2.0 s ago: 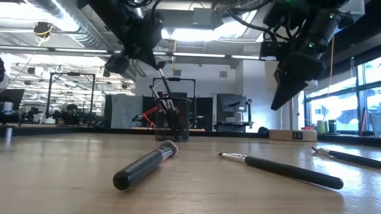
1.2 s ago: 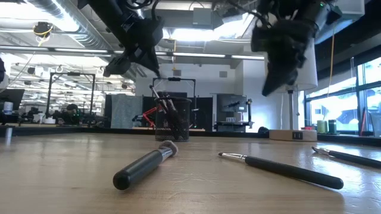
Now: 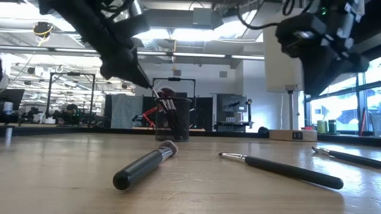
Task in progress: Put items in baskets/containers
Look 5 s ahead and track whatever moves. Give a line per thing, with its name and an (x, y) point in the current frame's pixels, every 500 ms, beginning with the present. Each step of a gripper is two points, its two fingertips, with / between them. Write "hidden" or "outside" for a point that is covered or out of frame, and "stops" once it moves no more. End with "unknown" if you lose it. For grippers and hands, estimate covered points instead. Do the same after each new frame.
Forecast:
slim black makeup brush: (349, 158) (349, 158) (351, 155) (313, 139) (247, 116) (180, 93) (177, 104) (173, 116) stops
robot's left gripper: (148, 83)/(149, 87) (145, 84)/(146, 87) (143, 83)/(144, 86) (143, 86)/(143, 89) (141, 89)/(142, 90) (121, 101)/(122, 99) (44, 98)/(47, 95) outside outside outside (50, 95)/(50, 94)
robot's right gripper: (307, 95)/(313, 98) (307, 138)/(319, 141) (321, 155)/(324, 155) (261, 109)/(261, 109) (191, 26)/(192, 26) (177, 64)/(178, 65) (173, 65)/(178, 70) (177, 39)/(180, 46) (178, 43)/(181, 51) (179, 45)/(182, 53) (206, 31)/(207, 40)

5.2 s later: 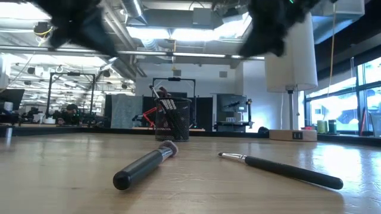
slim black makeup brush: (99, 73) (149, 58) (168, 76) (173, 88) (173, 117) stops
slim black makeup brush: hidden hidden hidden hidden hidden hidden hidden hidden hidden (257, 140) (267, 141)
robot's left gripper: (117, 57)/(117, 57) (159, 33)/(159, 33) (172, 50)/(173, 50) (176, 63)/(177, 63) (173, 66)/(180, 65) (181, 63)/(186, 64) (178, 63)/(183, 64) (177, 63)/(183, 64) (178, 59)/(183, 59) (162, 54)/(166, 55) (154, 67)/(158, 68)
robot's right gripper: (237, 55)/(241, 60) (299, 107)/(302, 109) (336, 124)/(339, 125) (338, 121)/(340, 123) outside outside outside outside (314, 113)/(314, 114) (230, 100)/(231, 101) (226, 123)/(231, 121)

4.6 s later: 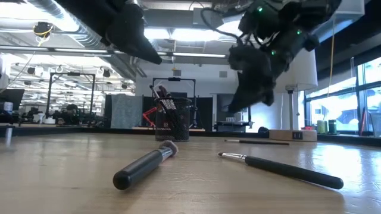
slim black makeup brush: (257, 142) (270, 140) (269, 139) (267, 139) stops
thick black makeup brush: (145, 165) (145, 165) (145, 165) (135, 159) (130, 149) (145, 122) (161, 96) (173, 77) (173, 89) (171, 114) (172, 115)
robot's left gripper: (157, 60)/(161, 61) (152, 68)/(157, 69) (150, 99)/(155, 95) (158, 148)/(164, 142) (162, 147)/(163, 147) (176, 98)/(176, 98) (164, 38)/(164, 38) (169, 54)/(169, 54) (171, 77)/(171, 77) (169, 74)/(171, 74) (163, 75)/(172, 76)
robot's right gripper: (230, 111)/(230, 112) (232, 127)/(237, 125) (235, 114)/(241, 119) (255, 116)/(259, 120) (257, 115)/(261, 119) (276, 124)/(280, 123) (273, 122)/(276, 120) (276, 123)/(279, 120) (277, 112)/(281, 108) (254, 124)/(258, 119) (255, 134)/(258, 128)

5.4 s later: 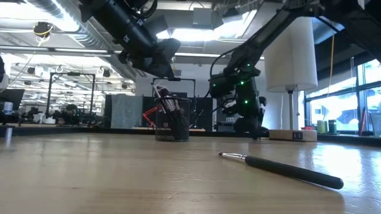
slim black makeup brush: (266, 139) (266, 139) (267, 139) (269, 139) (252, 140) (234, 140) (223, 141) (222, 141) (219, 141) (216, 141) (212, 141)
robot's left gripper: (164, 77)/(172, 78) (164, 78)/(172, 79) (164, 80)/(172, 80) (164, 80)/(172, 80) (164, 80)/(172, 80) (162, 78)/(169, 79) (156, 54)/(164, 52) stops
robot's right gripper: (257, 139)/(260, 133) (261, 142)/(262, 138) (266, 144)/(267, 143) (260, 144)/(260, 144) (242, 140)/(242, 140) (211, 105)/(211, 105) (198, 104)/(200, 105) (193, 132)/(197, 133) (189, 139)/(192, 140) (186, 139)/(189, 141) (188, 143)/(189, 144)

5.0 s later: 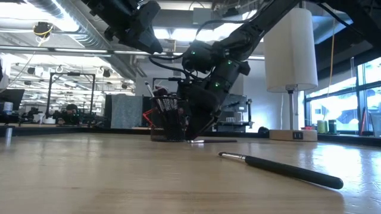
slim black makeup brush: (212, 141) (211, 141) (219, 141) (224, 135) (203, 98) (171, 72) (164, 104) (167, 117) stops
small-tipped black makeup brush: (282, 170) (282, 170) (282, 170) (282, 170) (282, 170) (282, 170) (282, 170) (282, 170) (282, 170) (282, 170) (301, 170)
robot's left gripper: (154, 53)/(161, 52) (155, 53)/(162, 52) (155, 53)/(162, 52) (155, 53)/(162, 52) (154, 55)/(160, 54) (152, 47)/(159, 46) (146, 45)/(152, 44) (145, 43)/(151, 42) (153, 35)/(159, 33) (155, 41)/(161, 40) (155, 40)/(161, 39)
robot's right gripper: (188, 143)/(189, 144) (194, 141)/(192, 144) (201, 148)/(199, 147) (208, 150)/(208, 150) (185, 79)/(185, 79) (153, 38)/(153, 38) (154, 61)/(157, 66) (209, 79)/(214, 83) (226, 130)/(235, 134) (221, 156)/(237, 163) outside

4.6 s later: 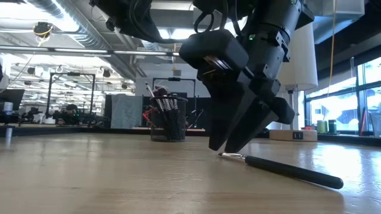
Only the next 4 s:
small-tipped black makeup brush: (282, 170) (306, 170) (233, 122) (166, 64) (176, 87) (173, 108) (171, 117) stops
robot's left gripper: (155, 41)/(161, 40) (154, 40)/(160, 39) (149, 45)/(155, 44) (140, 27)/(146, 25) (121, 25)/(127, 24) (120, 45)/(126, 45) (108, 55)/(112, 54) (115, 40)/(115, 38) (103, 32)/(102, 30)
robot's right gripper: (227, 163)/(241, 168) outside (207, 115)/(207, 115) (157, 36)/(157, 36) (171, 61)/(171, 61) (168, 57)/(173, 61) (212, 13)/(212, 17) (269, 25)/(269, 25) (296, 27)/(296, 27)

